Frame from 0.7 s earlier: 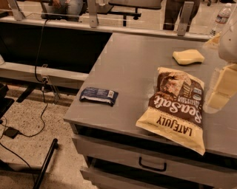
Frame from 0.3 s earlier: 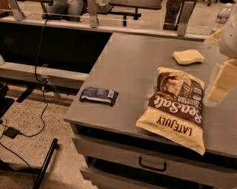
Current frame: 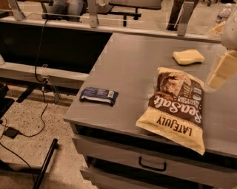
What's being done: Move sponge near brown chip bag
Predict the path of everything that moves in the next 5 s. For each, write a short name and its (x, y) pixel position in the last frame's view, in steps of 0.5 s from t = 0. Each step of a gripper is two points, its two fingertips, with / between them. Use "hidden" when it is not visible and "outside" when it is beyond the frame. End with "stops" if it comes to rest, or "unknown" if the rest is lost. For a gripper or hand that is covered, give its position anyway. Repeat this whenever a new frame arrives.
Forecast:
robot gripper with yellow fingers: (208, 90)/(207, 33) (205, 76)/(208, 32) (203, 68)/(209, 30) (202, 64)/(209, 28) (198, 64)/(207, 29) (189, 65)/(202, 32) (185, 65)/(198, 36) (184, 65)/(194, 40) (183, 63)/(191, 46) (183, 60)/(188, 52) (182, 57)/(185, 51)

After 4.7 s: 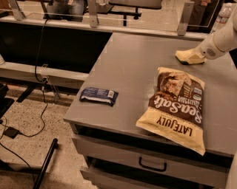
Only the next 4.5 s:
yellow sponge: (191, 57) (188, 54) (186, 52) (186, 51) (191, 53) (187, 64) (182, 76) (176, 86) (173, 90) (173, 91)
robot gripper with yellow fingers: (183, 59)/(187, 53) (181, 55)/(185, 50) (180, 51)/(182, 47) (180, 49)/(182, 45) (186, 52)/(188, 48) (183, 66)/(184, 61) (179, 80)/(180, 73) (174, 91)/(175, 84) (170, 97)/(171, 87) (184, 116)/(184, 64)

